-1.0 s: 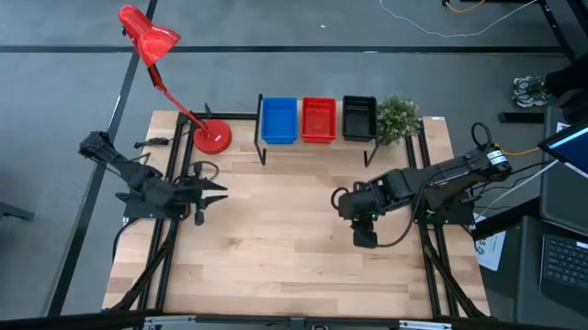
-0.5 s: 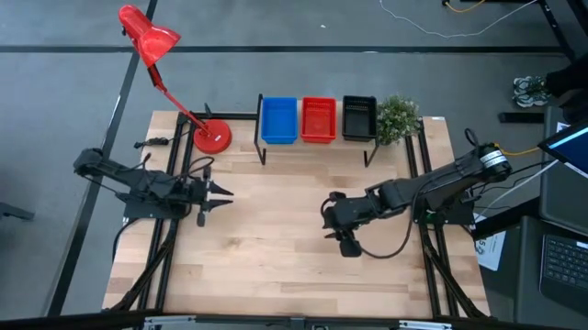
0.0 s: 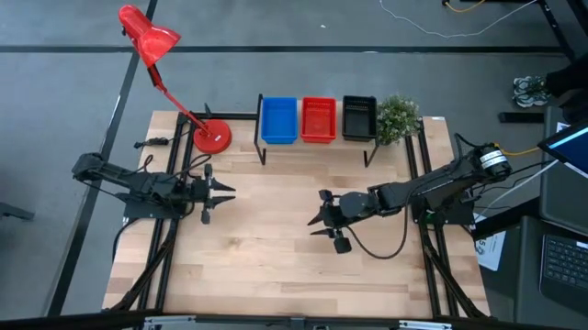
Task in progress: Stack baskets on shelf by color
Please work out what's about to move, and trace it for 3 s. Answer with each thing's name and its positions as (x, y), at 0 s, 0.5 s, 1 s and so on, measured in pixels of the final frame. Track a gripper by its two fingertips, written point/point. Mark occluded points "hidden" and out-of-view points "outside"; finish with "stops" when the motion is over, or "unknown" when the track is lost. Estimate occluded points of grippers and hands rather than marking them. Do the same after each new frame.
robot's right gripper: (311, 234)/(308, 226) (320, 226)/(318, 219) (353, 225)/(351, 218) (369, 225)/(365, 217) (375, 219)/(370, 211) stops

